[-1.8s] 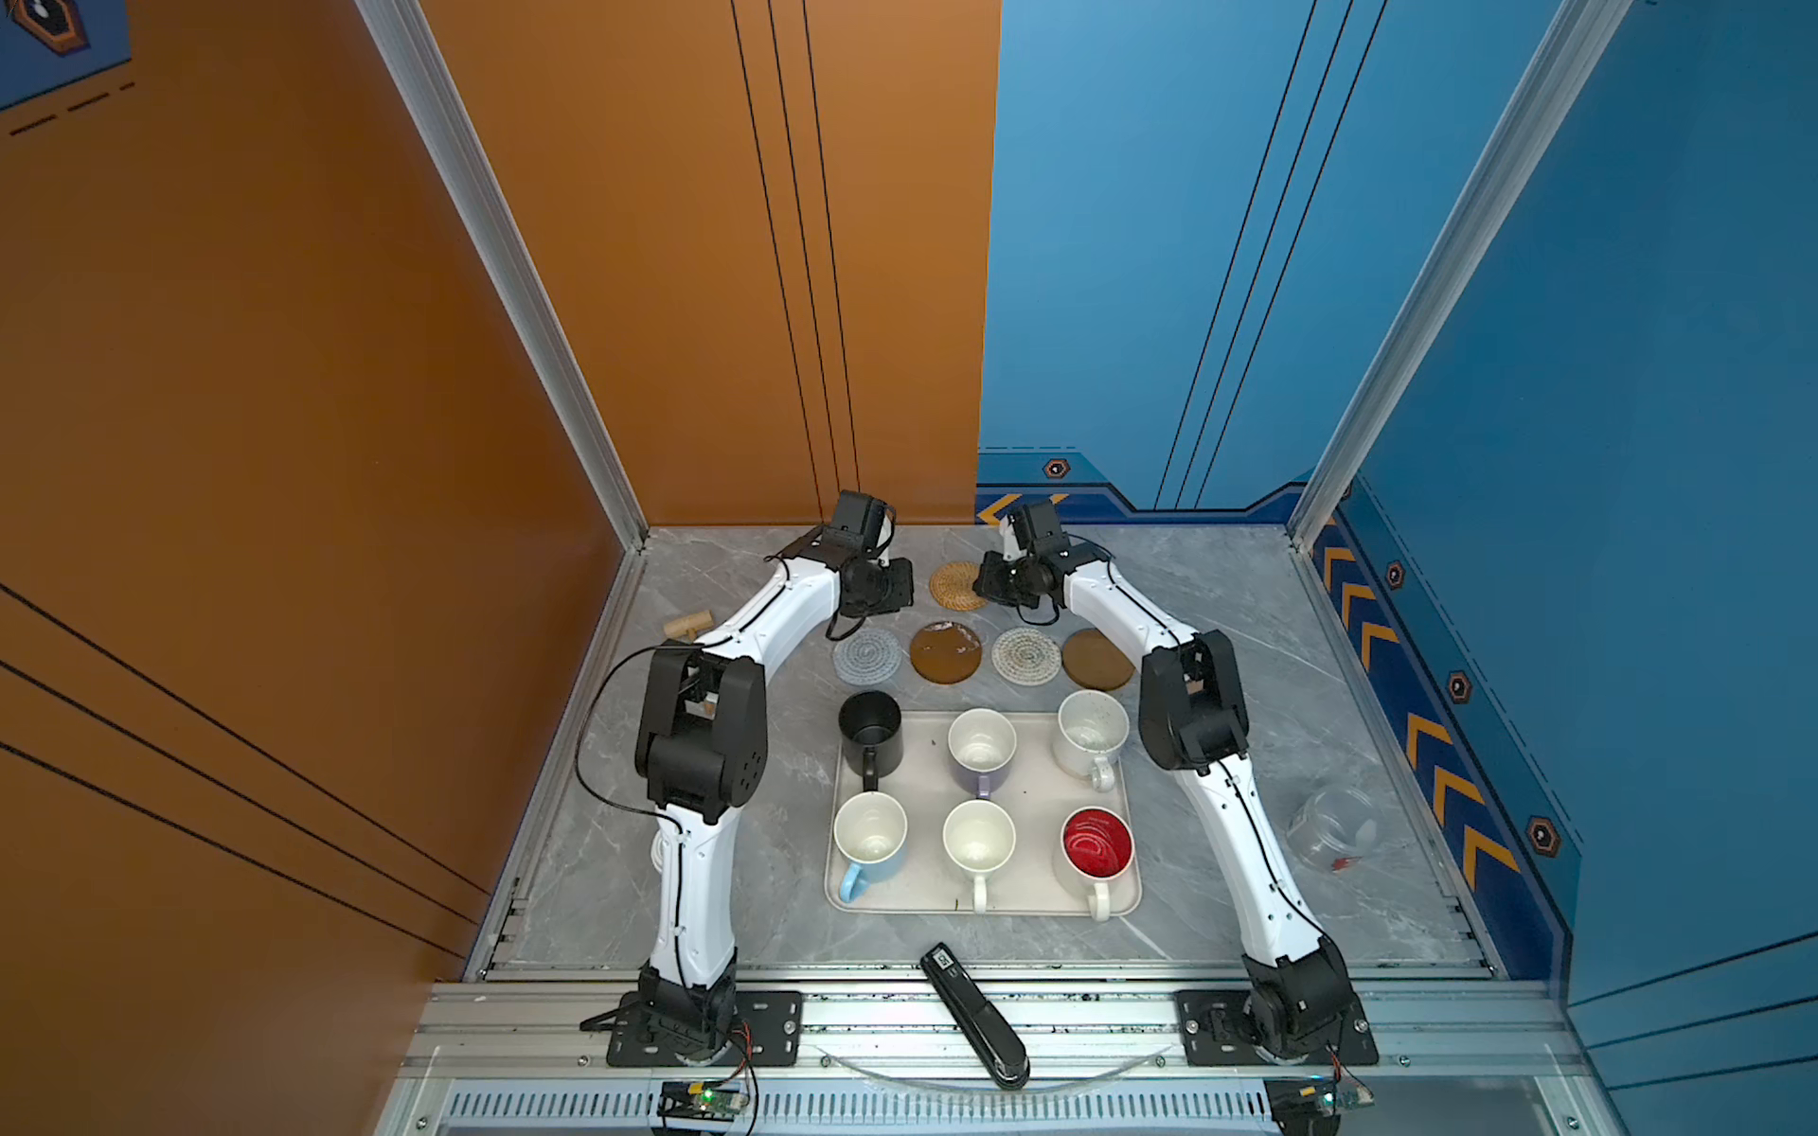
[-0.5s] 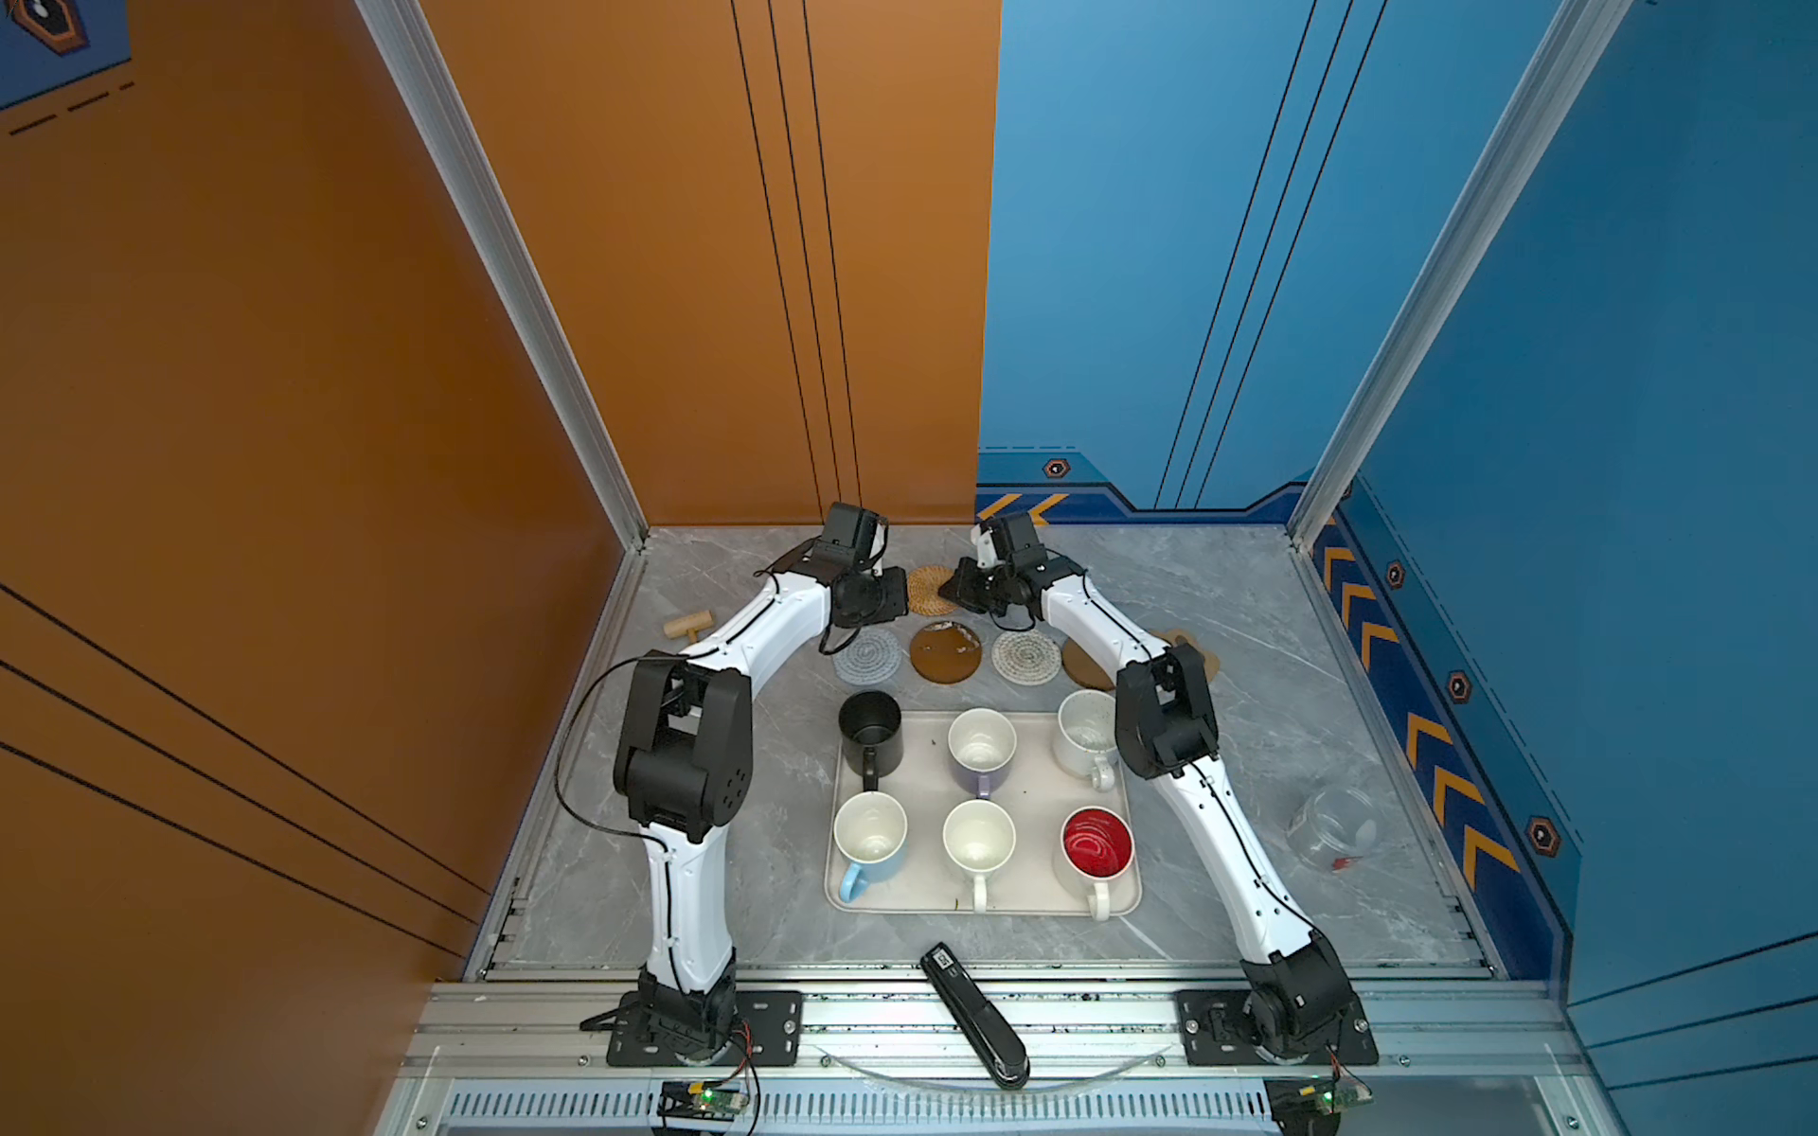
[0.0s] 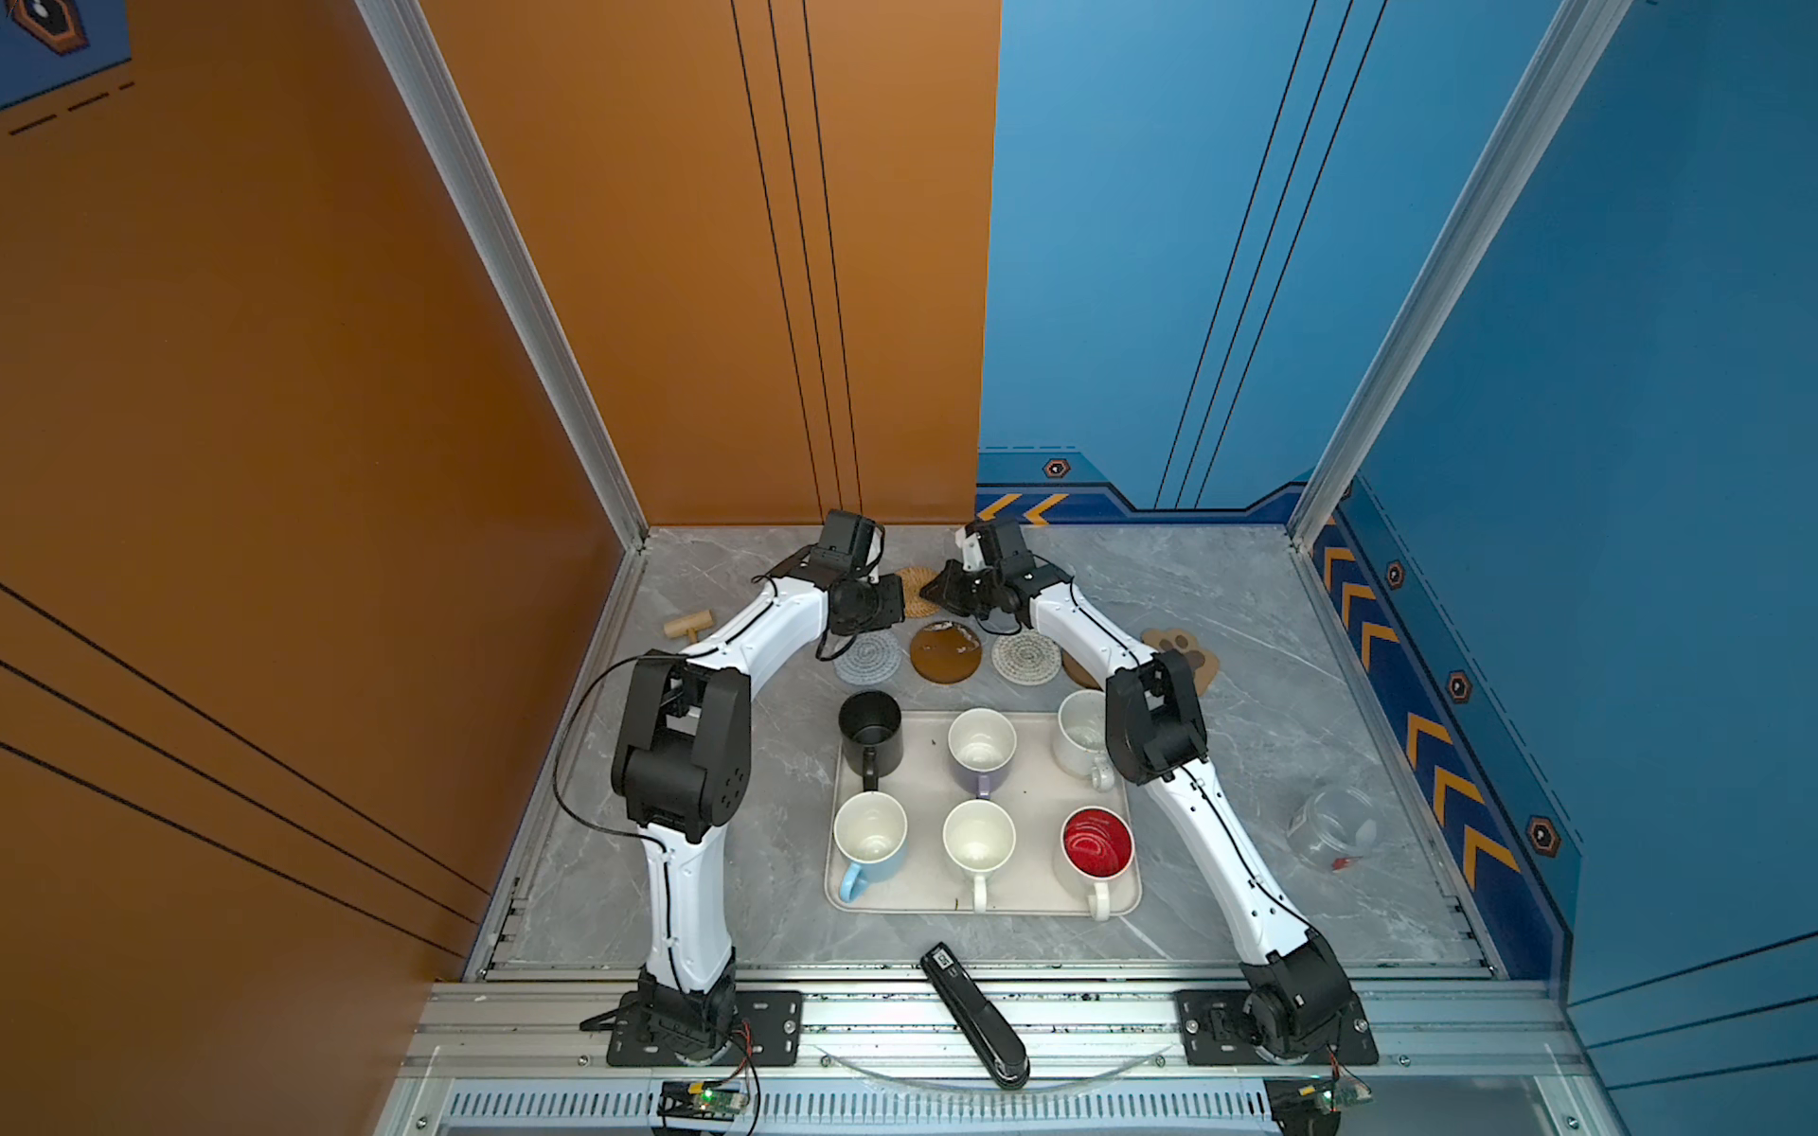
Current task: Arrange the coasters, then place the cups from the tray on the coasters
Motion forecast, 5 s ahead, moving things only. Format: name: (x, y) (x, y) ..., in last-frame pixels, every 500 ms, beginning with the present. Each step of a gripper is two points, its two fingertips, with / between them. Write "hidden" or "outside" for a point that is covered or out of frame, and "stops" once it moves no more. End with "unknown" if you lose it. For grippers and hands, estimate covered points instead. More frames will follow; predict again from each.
tan woven coaster: (915, 594) (903, 599) (895, 605) (895, 605) (895, 605) (895, 605) (895, 605) (886, 602) (860, 602) (843, 614) (824, 632)
robot's left gripper: (893, 611)/(894, 611) (887, 615)/(888, 614) (881, 614)/(882, 613) (885, 596)/(887, 595) (899, 568)/(901, 567) (902, 593)/(903, 593) (895, 603)/(898, 602) (882, 598)/(885, 598) (856, 594)/(858, 594) (840, 608)/(842, 607) (816, 629)/(818, 628)
robot's right gripper: (922, 592)/(927, 595) (904, 602)/(909, 605) (897, 602)/(904, 606) (908, 548)/(915, 554) (978, 534)/(985, 538) (1057, 633)/(1058, 634) (1066, 649)/(1068, 650) stops

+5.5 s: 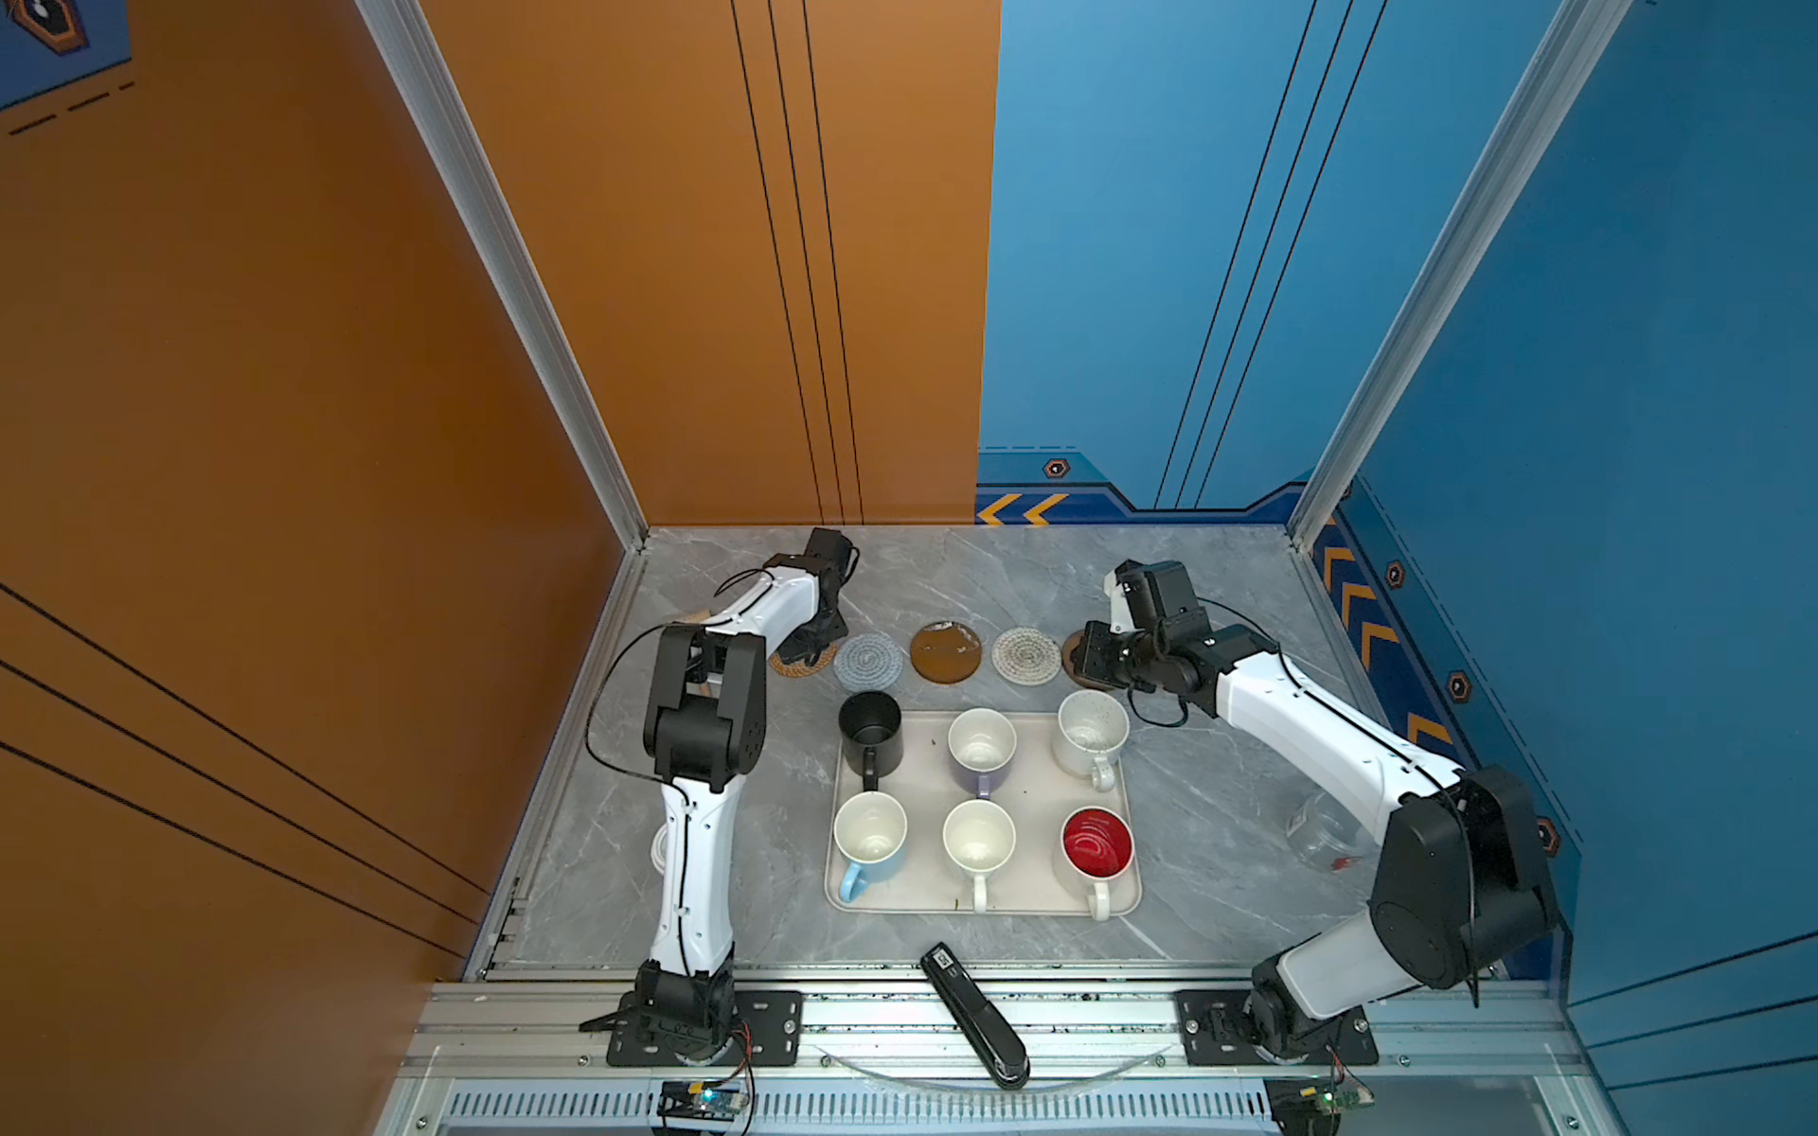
robot's left gripper: (800, 648)/(801, 648) (795, 669)/(797, 668) (807, 665)/(808, 664) (814, 653)/(815, 652) (811, 643)/(816, 641) (806, 617)/(815, 613) (845, 590)/(875, 584) (866, 636)/(926, 641) (860, 663)/(924, 676) stops
robot's right gripper: (1074, 657)/(1077, 657) (1074, 666)/(1077, 667) (1076, 673)/(1079, 674) (1076, 673)/(1079, 673) (1077, 671)/(1079, 671) (1079, 663)/(1084, 665) (1062, 669)/(1090, 674) (1047, 700)/(1096, 701) (1102, 739)/(1160, 738) (1109, 767)/(1157, 766) (1089, 774)/(1124, 773)

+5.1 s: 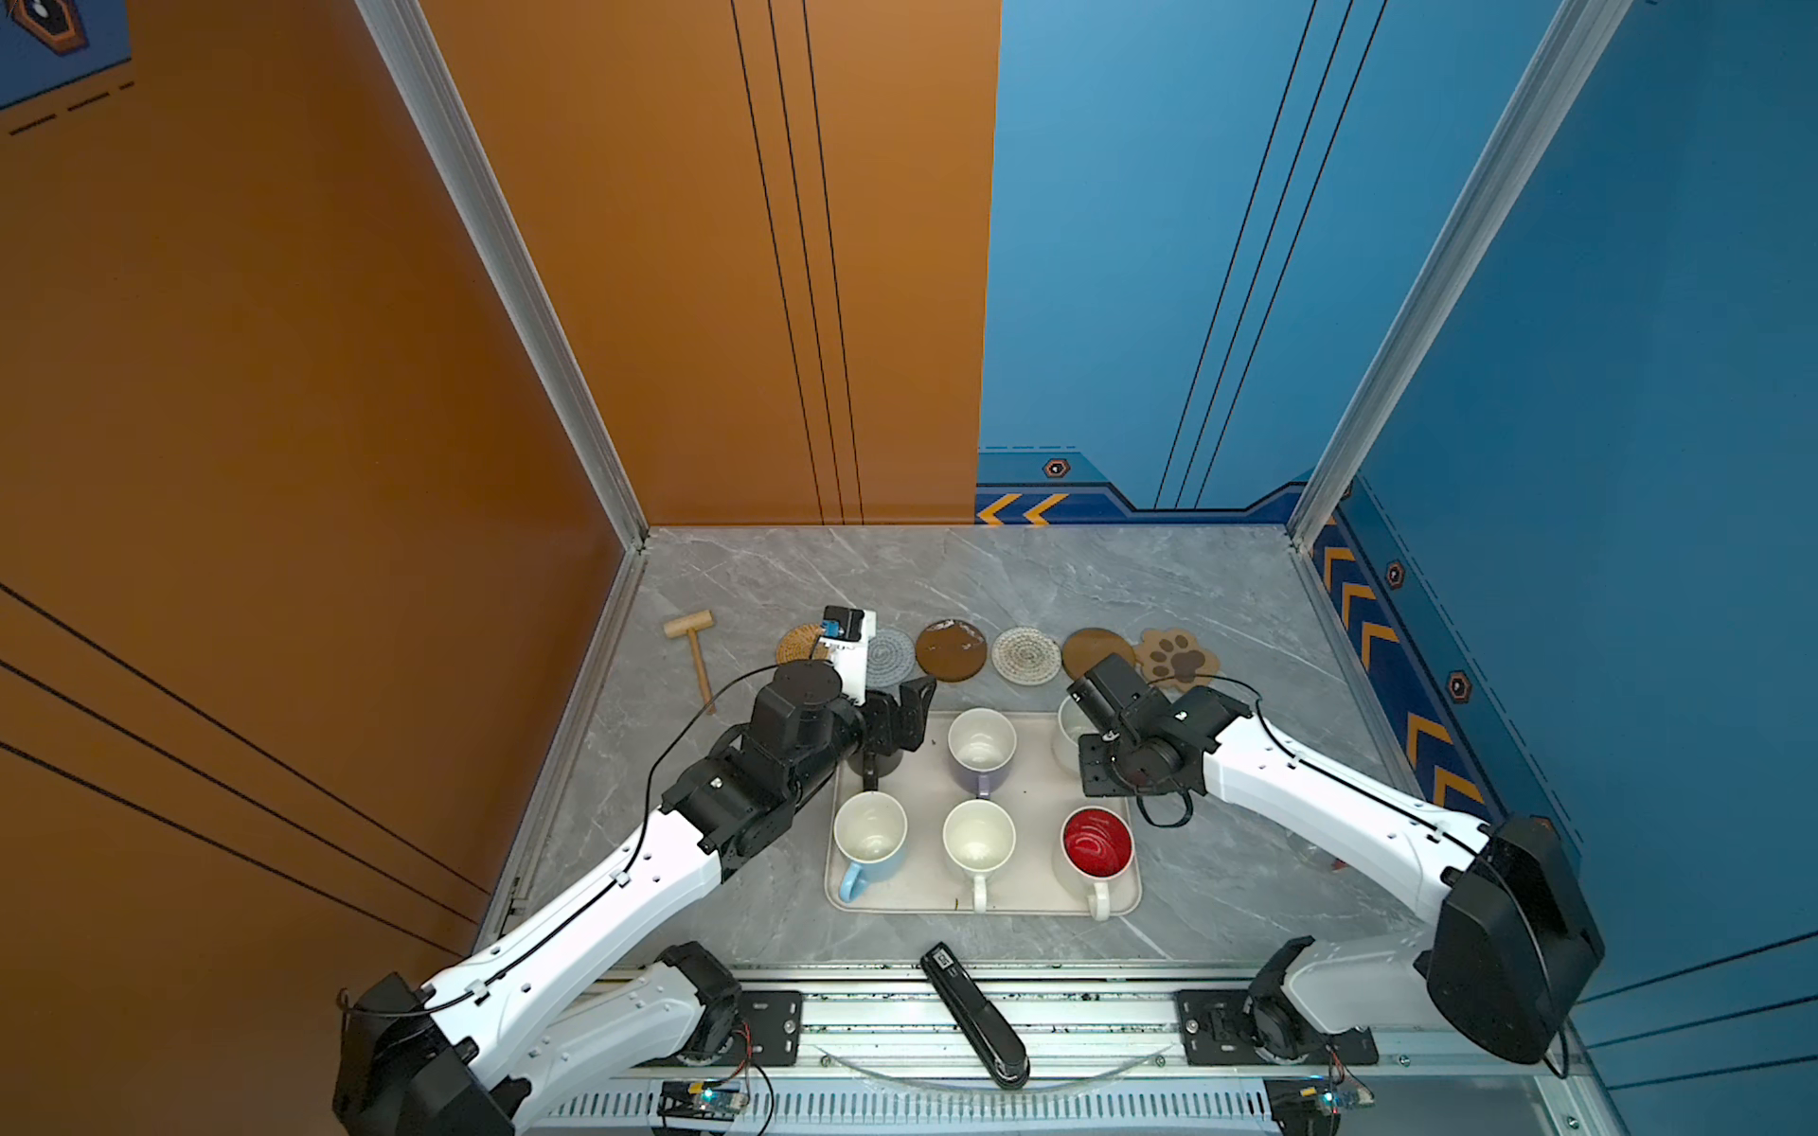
white speckled mug: (1091, 733) (1091, 733) (1091, 733) (1091, 733) (1094, 730) (1096, 722) (1146, 686) (1198, 647) (1194, 630) stops
robot's right gripper: (1088, 774)/(1123, 773) (1093, 775)/(1116, 774) (1095, 773)/(1110, 773) (1095, 775)/(1109, 775) (1096, 776)/(1104, 776) (1101, 771)/(1109, 770) (1158, 721)/(1167, 721) (1200, 687)/(1209, 688) (1183, 662)/(1192, 663) stops

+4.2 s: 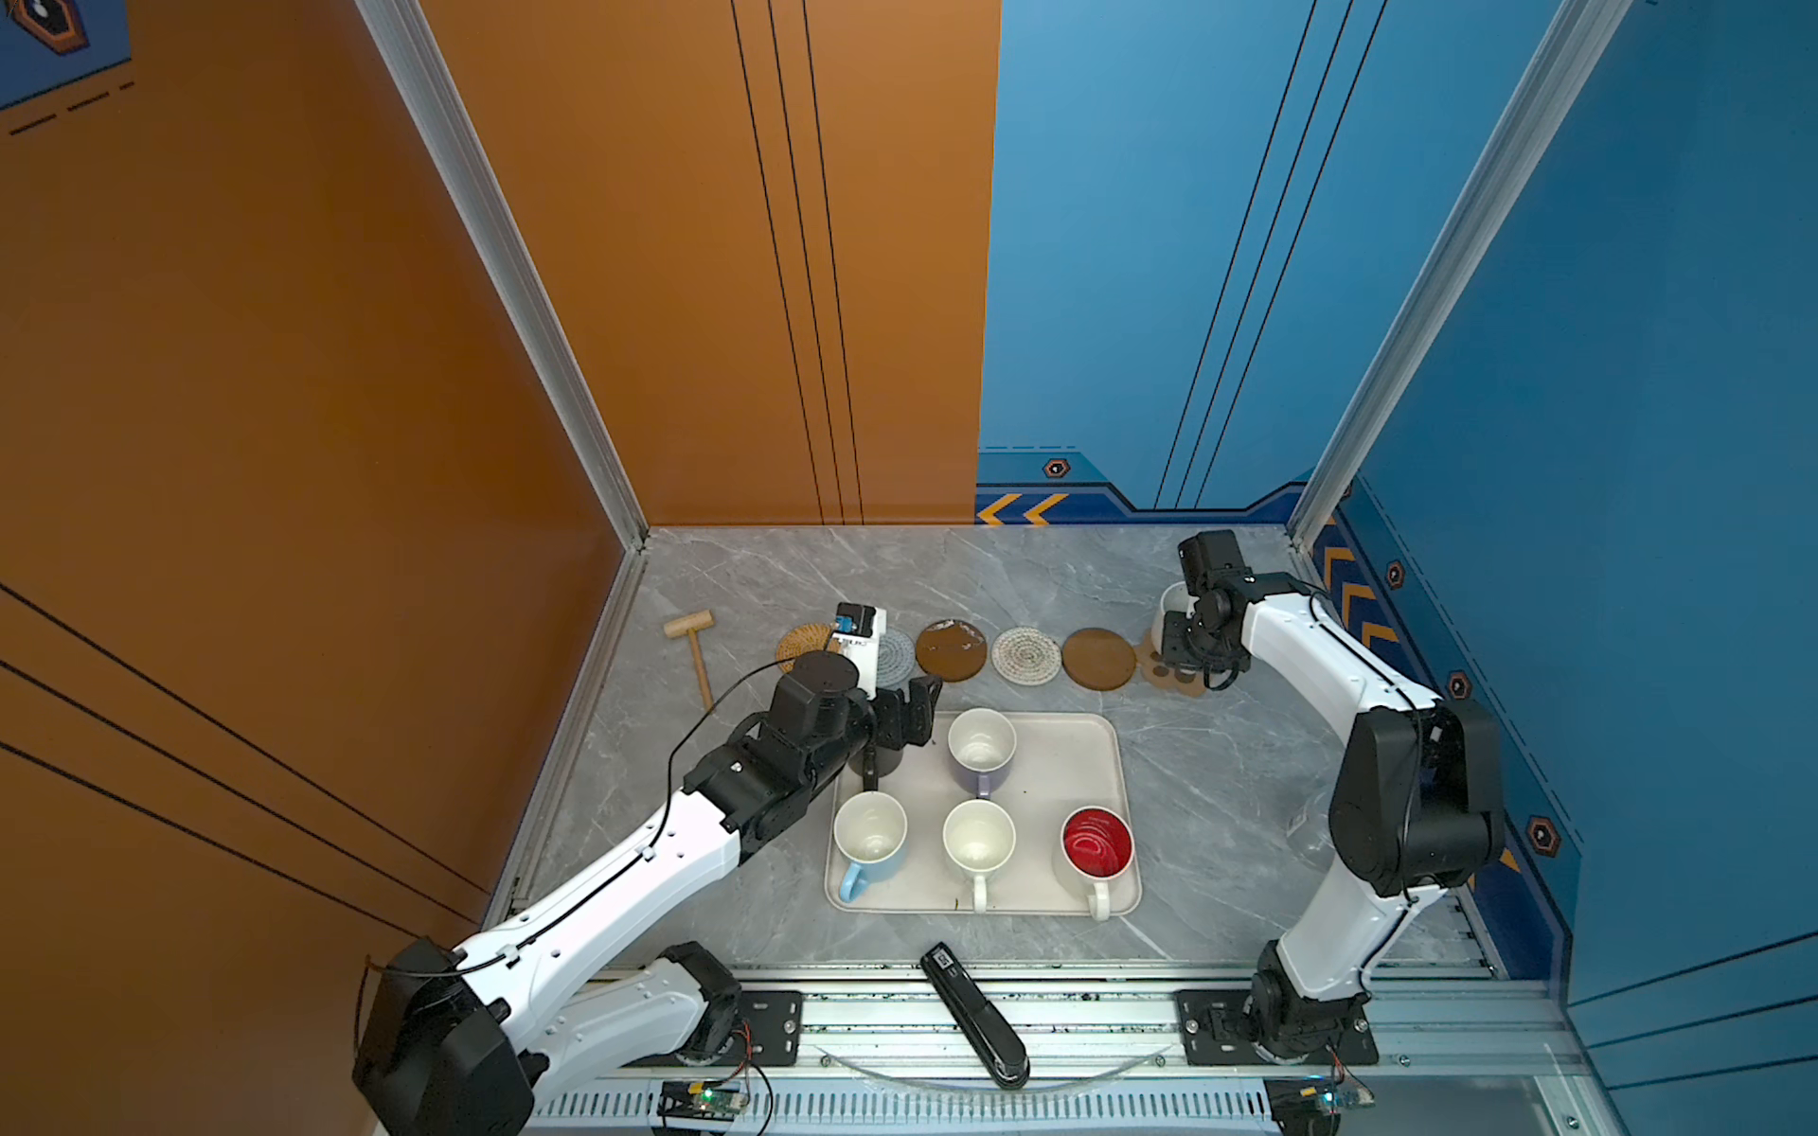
robot's left gripper: (874, 668)/(940, 681) (875, 669)/(941, 682) (876, 667)/(942, 680) (876, 667)/(942, 680) (875, 667)/(941, 680) (875, 668)/(941, 680) (875, 667)/(941, 680) (840, 679)/(910, 687) (816, 734)/(879, 736) (832, 763)/(888, 763) (841, 770)/(884, 768)
robot's right gripper: (1187, 656)/(1195, 657) (1182, 660)/(1190, 661) (1185, 663)/(1194, 665) (1184, 667)/(1192, 669) (1184, 671)/(1192, 673) (1178, 665)/(1195, 668) (1170, 657)/(1215, 666) (1166, 646)/(1219, 655) (1152, 662)/(1206, 671) (1149, 674)/(1203, 683) (1147, 677)/(1200, 686)

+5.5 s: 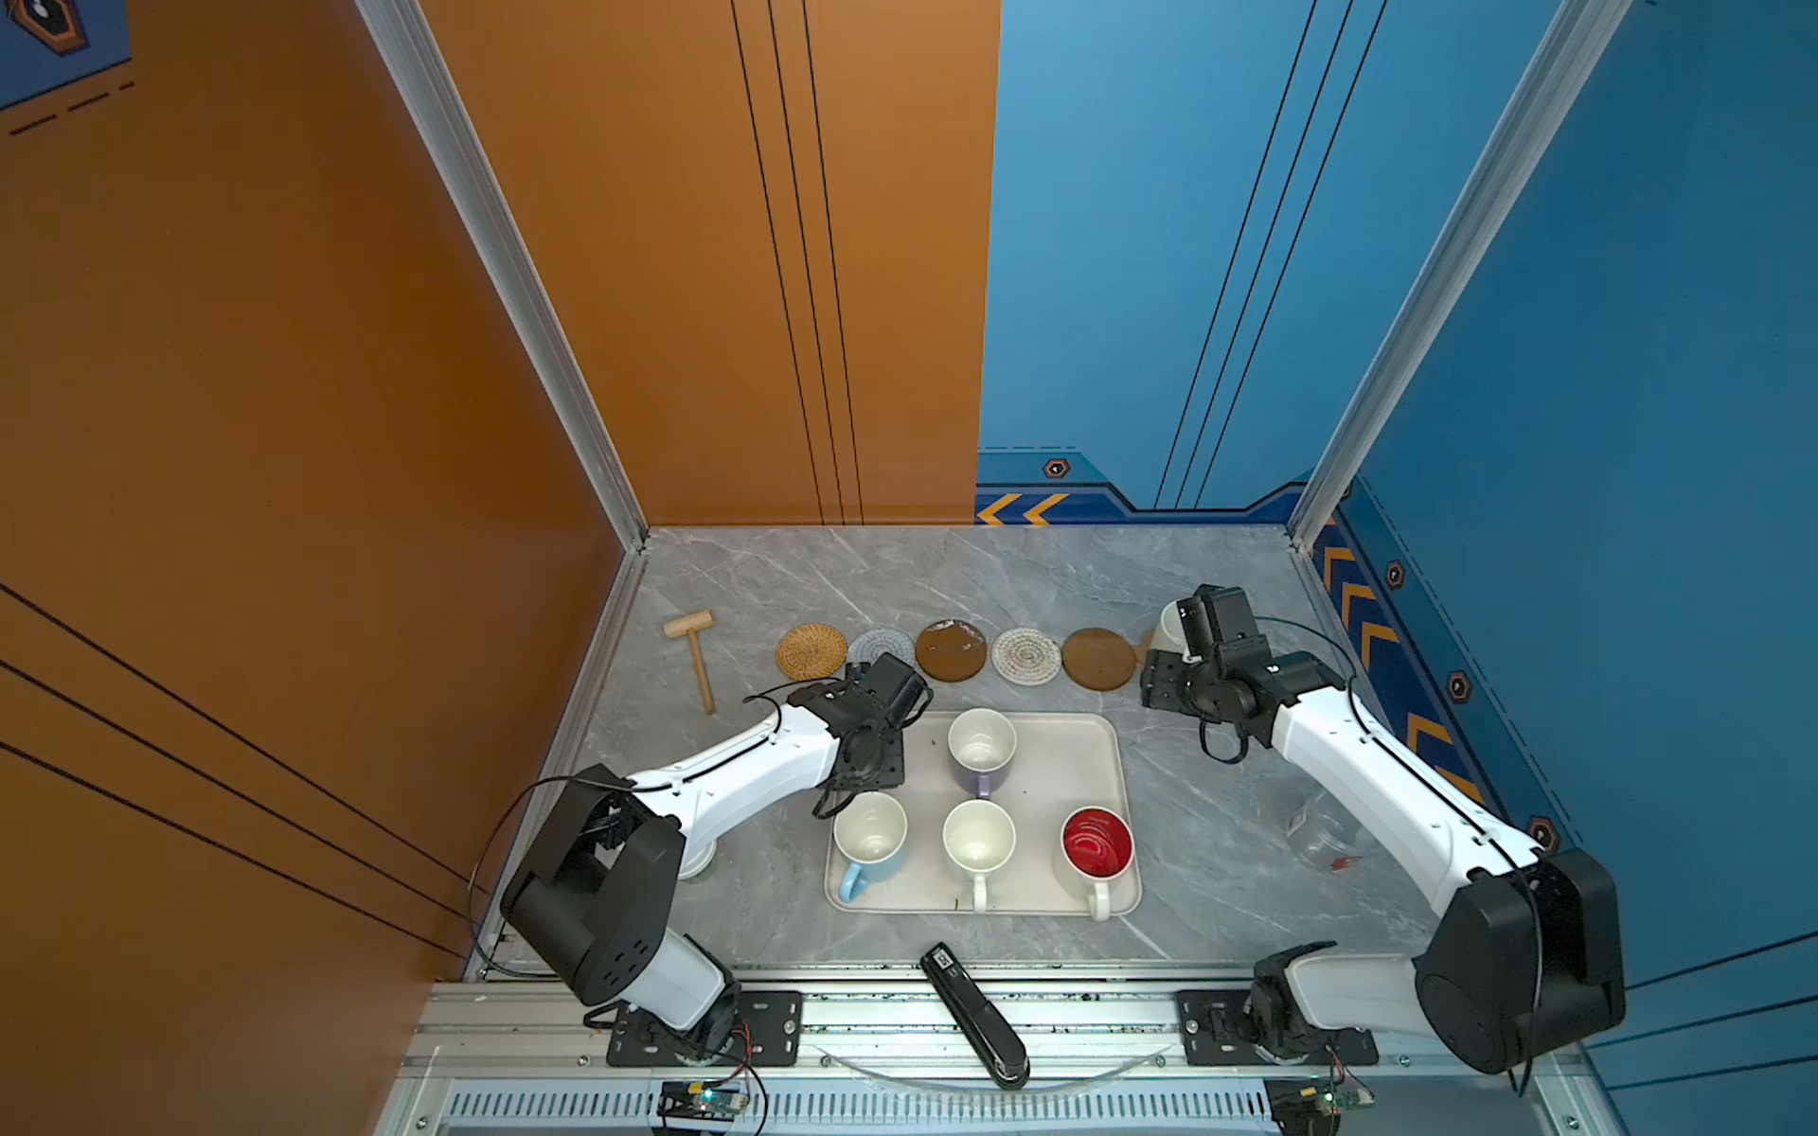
black mug: (869, 733) (870, 729) (872, 726) (858, 700) (828, 648) (817, 623) stops
robot's left gripper: (849, 769)/(881, 767) (862, 769)/(875, 768) (863, 767)/(874, 766) (855, 732)/(868, 732) (818, 686)/(830, 684) (809, 664)/(820, 663) stops

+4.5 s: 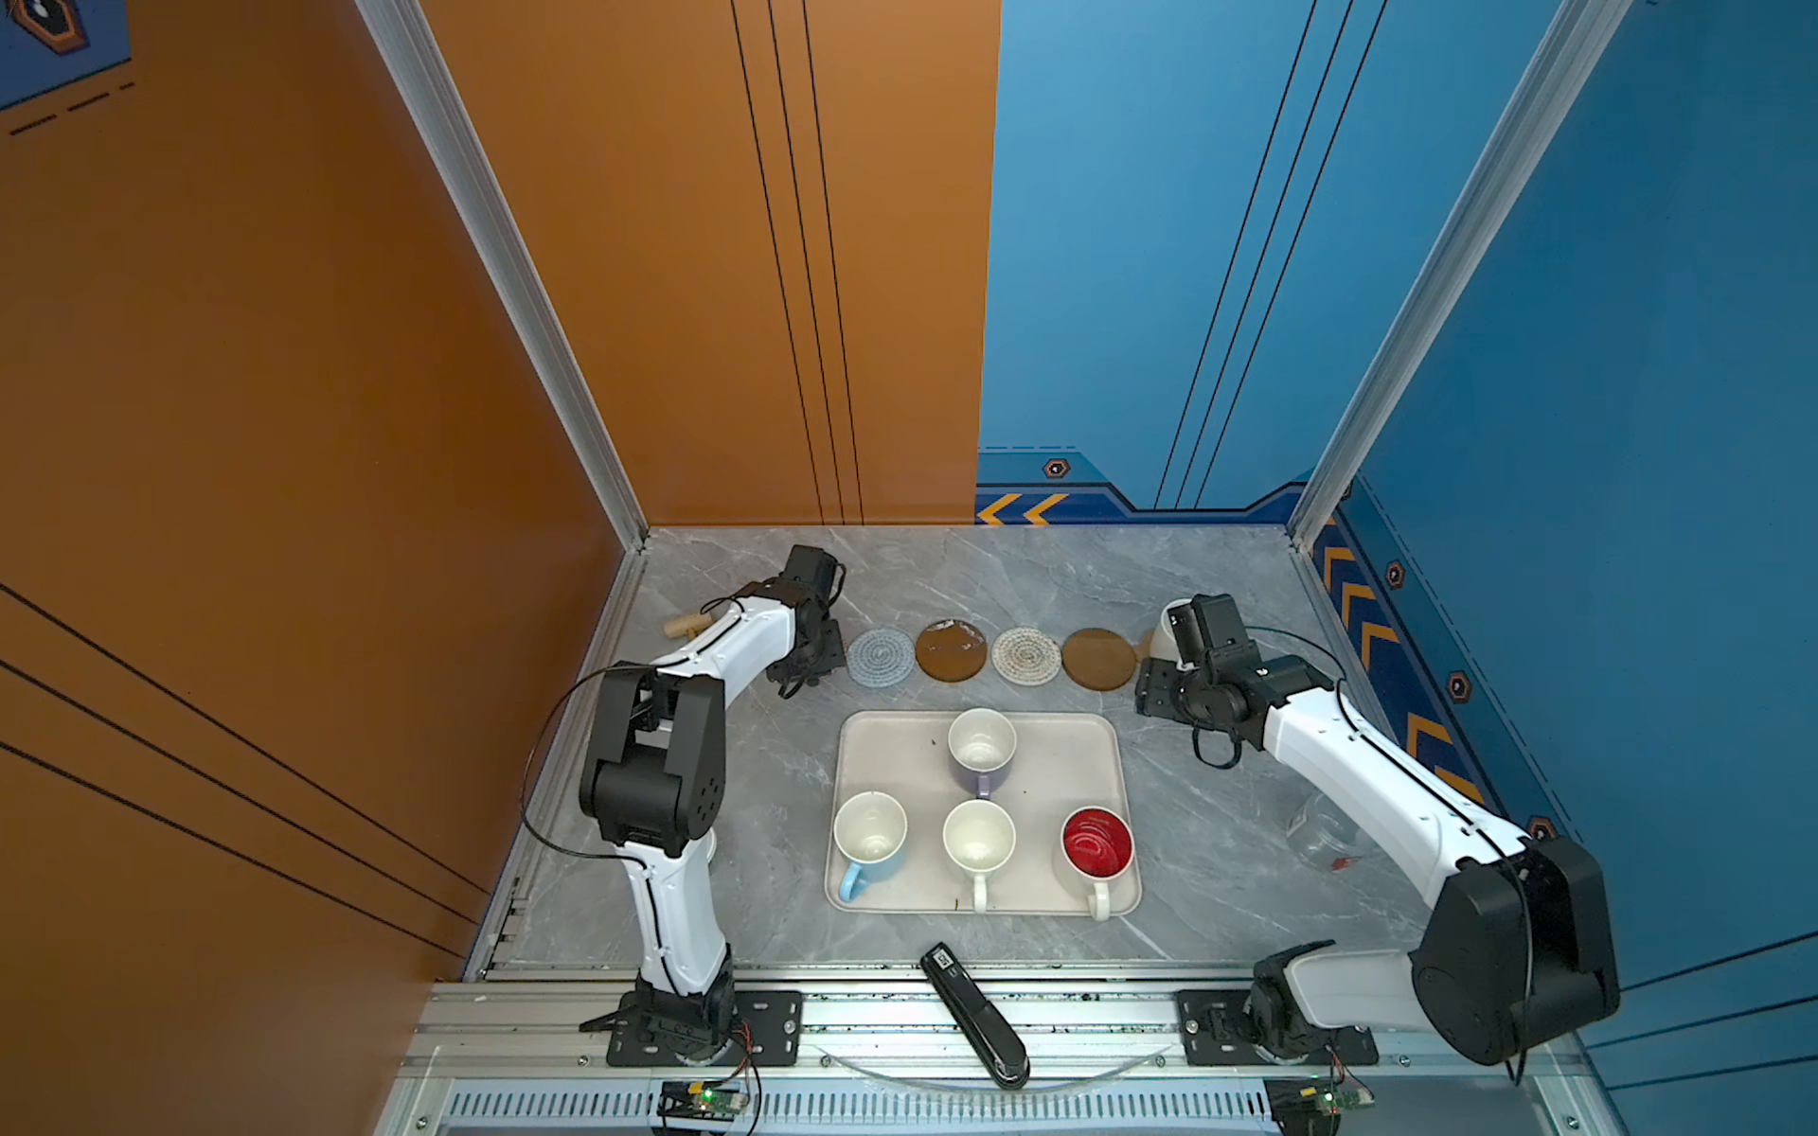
robot's left gripper: (805, 667)/(816, 665) (805, 667)/(817, 664) (799, 666)/(826, 659) (790, 655)/(820, 647) (804, 642)/(856, 636) (783, 667)/(852, 663) (811, 670)/(879, 674) (832, 680)/(899, 688) stops
robot's right gripper: (1142, 689)/(1194, 700) (1142, 689)/(1194, 700) (1141, 689)/(1194, 700) (1134, 693)/(1187, 702) (1100, 695)/(1155, 697) (1015, 748)/(1071, 739) (1013, 775)/(1071, 762) (1060, 891)/(1118, 875) (1098, 905)/(1145, 899) (1095, 901)/(1139, 901) (1086, 899)/(1116, 899)

